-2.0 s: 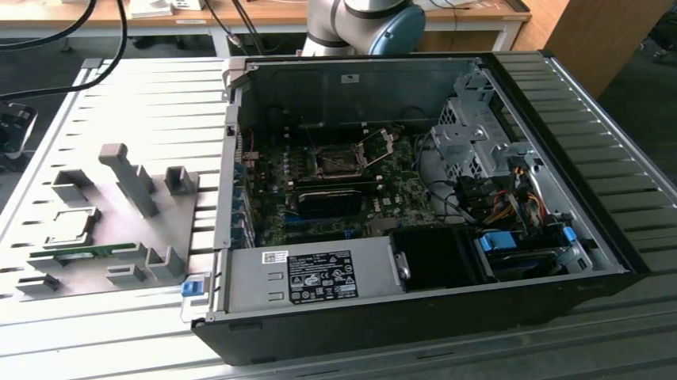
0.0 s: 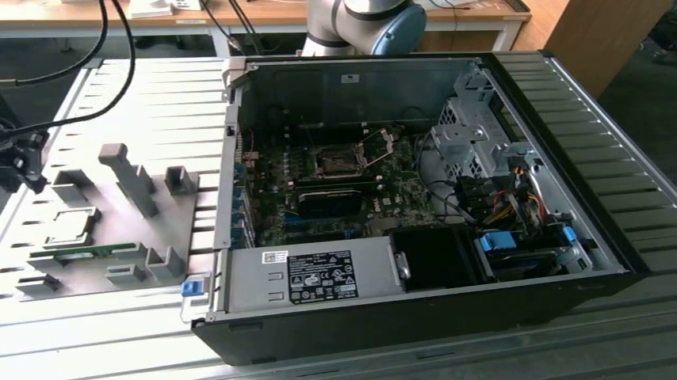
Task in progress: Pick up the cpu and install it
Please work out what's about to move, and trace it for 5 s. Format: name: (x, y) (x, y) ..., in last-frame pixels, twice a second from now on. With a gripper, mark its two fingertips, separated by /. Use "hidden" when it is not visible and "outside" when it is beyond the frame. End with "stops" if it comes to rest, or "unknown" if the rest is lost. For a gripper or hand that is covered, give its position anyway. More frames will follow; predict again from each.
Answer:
gripper: (45, 208)/(29, 209) (55, 212)/(25, 213) (63, 215)/(19, 217) (66, 218)/(17, 221) (68, 221)/(19, 224) (69, 223)/(20, 226) (70, 224)/(22, 228) (71, 227)/(22, 230) (75, 230)/(21, 234) (78, 232)/(26, 236) (83, 234)/(31, 239)

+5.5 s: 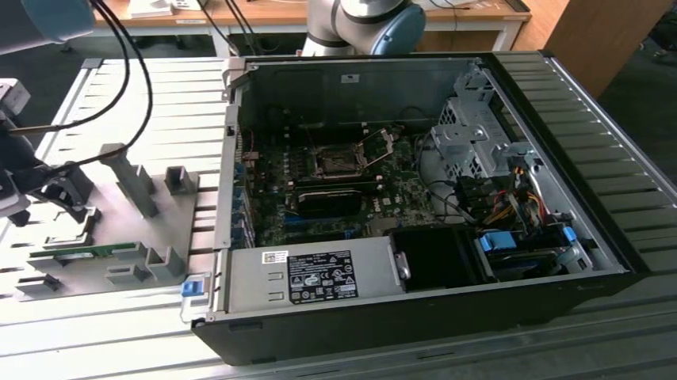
gripper: (88, 236)/(37, 241) (91, 238)/(41, 243) (94, 238)/(45, 243) (97, 239)/(48, 244) (98, 240)/(50, 245) (100, 241)/(53, 246) (98, 242)/(56, 246) stops

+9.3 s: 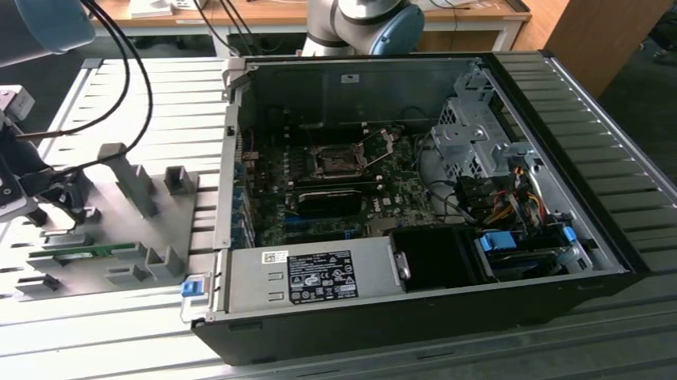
silver square cpu: (61, 220) (60, 218) (59, 217) (57, 217) (57, 216) (55, 215) (54, 213) (53, 213) stops
gripper: (87, 237)/(55, 241) (86, 236)/(54, 240) (86, 236)/(53, 239) (85, 235)/(52, 238) (84, 234)/(51, 238) (83, 233)/(50, 237) (82, 232)/(49, 235) (81, 231)/(48, 235) stops

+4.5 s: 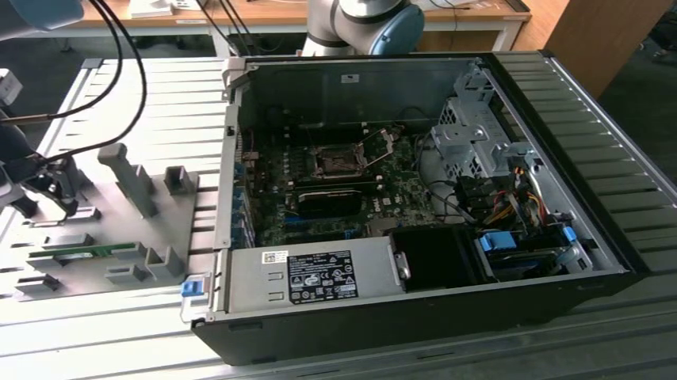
silver square cpu: (50, 210) (49, 209) (47, 208) (46, 207) (45, 206) (44, 205) (43, 204) (42, 203) (41, 202) stops
gripper: (79, 229)/(45, 233) (77, 228)/(44, 232) (76, 227)/(43, 231) (75, 226)/(41, 230) (74, 225)/(40, 228) (73, 224)/(38, 227) (71, 223)/(37, 226) stops

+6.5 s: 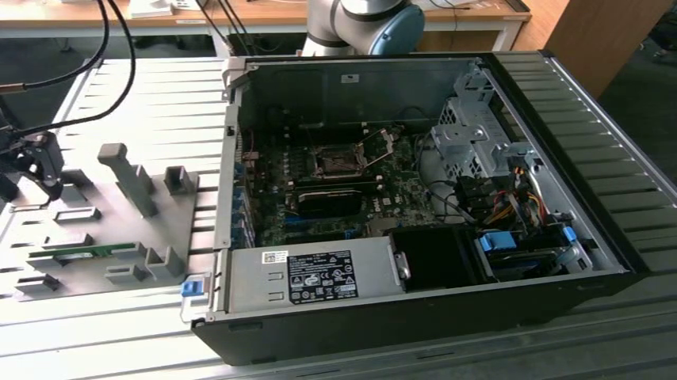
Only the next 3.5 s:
silver square cpu: (32, 194) (25, 188) (17, 179) (7, 169) hidden hidden hidden hidden
gripper: (62, 214)/(27, 218) (58, 210)/(21, 214) (49, 202)/(11, 205) (40, 193)/(0, 197) (28, 183)/outside (16, 172)/outside (8, 166)/outside outside

